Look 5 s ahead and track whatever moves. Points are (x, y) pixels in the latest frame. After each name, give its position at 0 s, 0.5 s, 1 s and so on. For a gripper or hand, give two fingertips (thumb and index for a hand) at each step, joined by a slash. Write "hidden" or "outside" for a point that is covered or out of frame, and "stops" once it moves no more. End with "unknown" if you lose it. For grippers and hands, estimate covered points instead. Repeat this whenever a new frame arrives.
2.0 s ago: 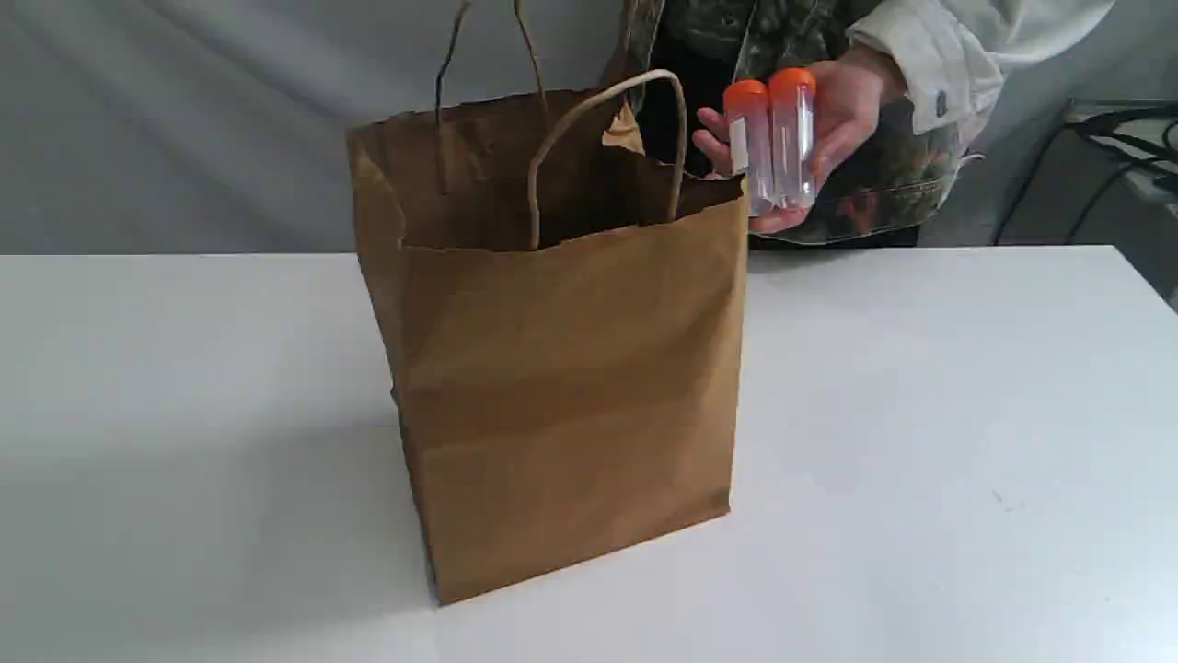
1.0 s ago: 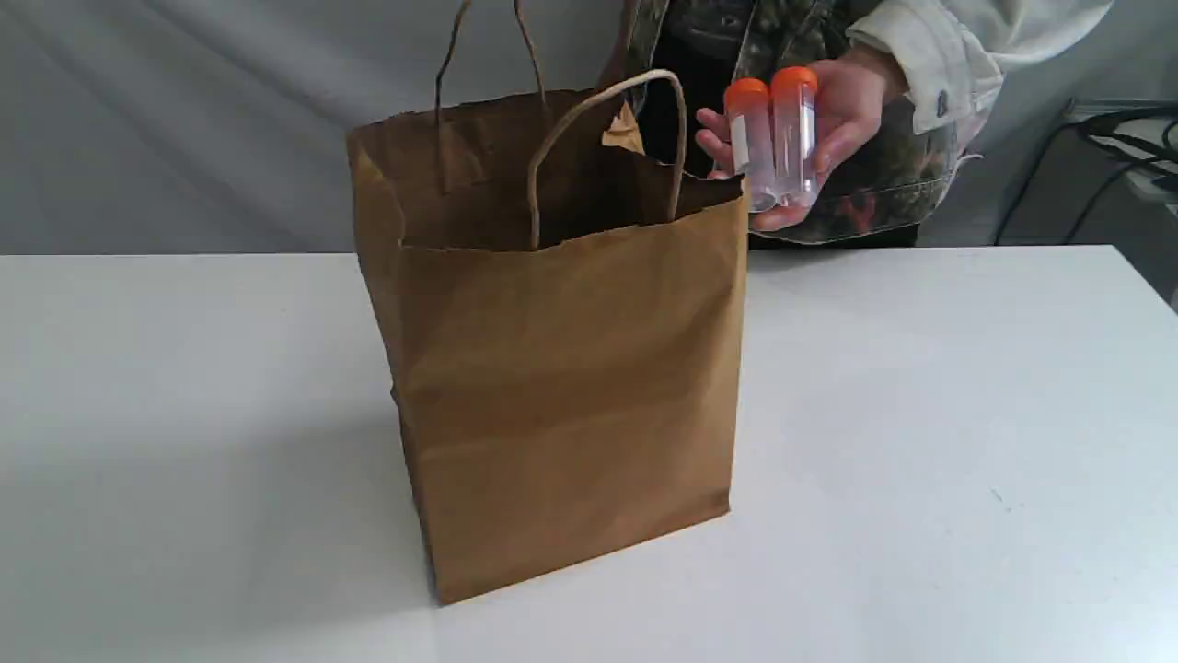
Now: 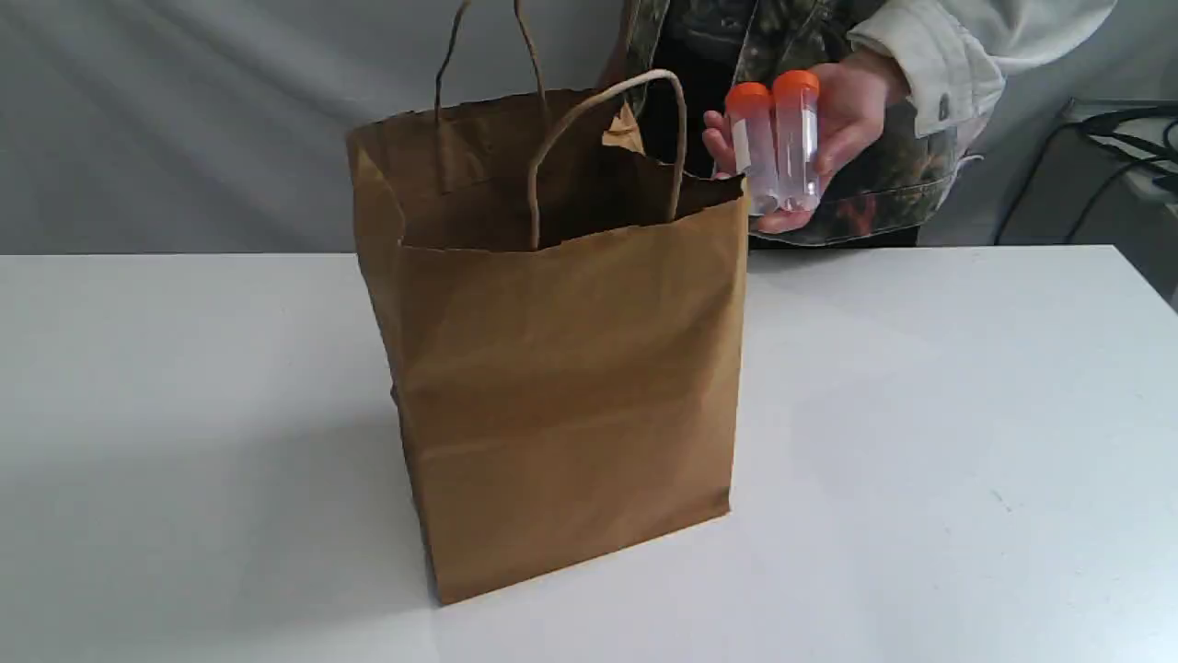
brown paper bag: (558, 341) (558, 341) (558, 341) (558, 341) (559, 343) (561, 347) (560, 348) (552, 352) (545, 409) (530, 470) (530, 471)
left gripper: outside outside outside outside (565, 152)/(549, 136) (626, 221)/(612, 196) (727, 193)/(716, 171) (644, 295)/(630, 276) (582, 300)/(571, 282) (503, 396)/(493, 376) (508, 396)/(499, 378)

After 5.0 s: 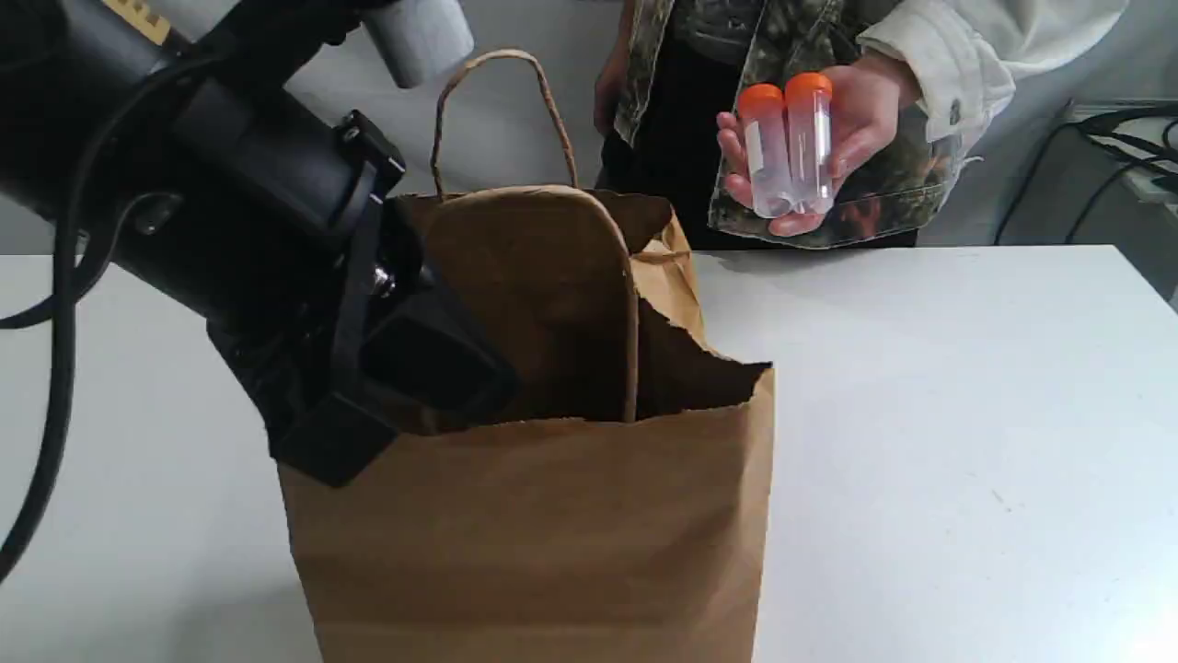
brown paper bag: (530, 471) (530, 471) (532, 470) (534, 463) (533, 464) (523, 465) (488, 460) (484, 416) (466, 413) (460, 409) (473, 319)
clear tube with orange cap: (768, 149) (769, 151) hidden (771, 150) (785, 136) (805, 133) (782, 127) hidden hidden hidden hidden
clear tube with orange cap: (810, 142) (812, 144) hidden (816, 143) (830, 131) (847, 132) (823, 127) hidden hidden hidden hidden
left gripper: (508, 396)/(499, 378) (510, 394)/(501, 376) (513, 394)/(504, 376) (525, 387)/(515, 369) (525, 381)/(516, 362) (528, 349)/(519, 331) (528, 234)/(521, 215) (609, 88)/(600, 70) (607, 81)/(598, 63) (607, 87)/(598, 68) (548, 29)/(537, 15)
right gripper: outside (858, 0)/(872, 0) (703, 133)/(736, 180) (678, 180)/(699, 215) (596, 202)/(616, 214) (574, 260)/(593, 250) (583, 271)/(593, 263) (598, 254)/(606, 247) (585, 278)/(593, 271) (580, 274)/(587, 267) (607, 118)/(615, 109)
hand on the left: (613, 118)/(604, 134) (613, 120)/(604, 136) (613, 120)/(604, 136) (608, 106)/(600, 129) (589, 69)/(586, 114) (587, 138)/(583, 171) outside outside outside outside outside
hand on the right: (832, 173)/(771, 228) (832, 175)/(773, 230) (832, 175)/(773, 230) (836, 172)/(777, 228) (850, 161)/(791, 216) (868, 157)/(806, 209) (849, 151)/(788, 203) outside (622, 199)/(561, 217) (795, 7)/(751, 0) (896, 184)/(906, 203)

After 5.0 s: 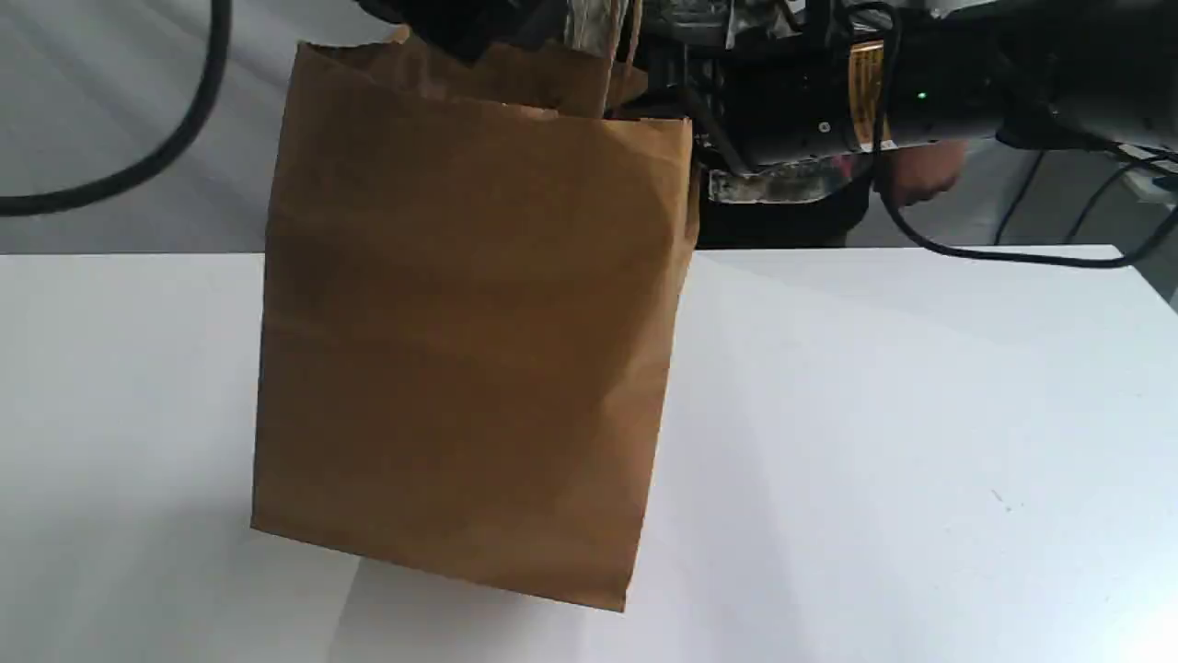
brown paper bag: (473, 319) (541, 296) (541, 320) (552, 357) (559, 369) stops
left gripper: (548, 29)/(537, 15) (558, 234)/(548, 215) (561, 215)/(552, 197) (572, 217)/(563, 198) (594, 239)/(579, 217) (555, 209)/(544, 178) (376, 74)/(366, 57) outside outside outside outside
right gripper: (607, 118)/(615, 109) (617, 116)/(624, 107) (624, 140)/(631, 131) (612, 161)/(620, 150) (612, 147)/(624, 132) (620, 86)/(636, 70) (760, 22)/(775, 16) outside outside outside outside
hand on the left: outside (482, 66)/(471, 85) outside outside outside (460, 111)/(447, 129) (457, 114)/(442, 131) (451, 122)/(433, 139) (450, 129)/(429, 147) (461, 129)/(439, 147) (462, 129)/(440, 147)
hand on the right: (896, 184)/(906, 203) (780, 169)/(782, 192) outside outside (747, 173)/(755, 193) (745, 169)/(757, 192) (741, 164)/(754, 187) outside outside outside outside

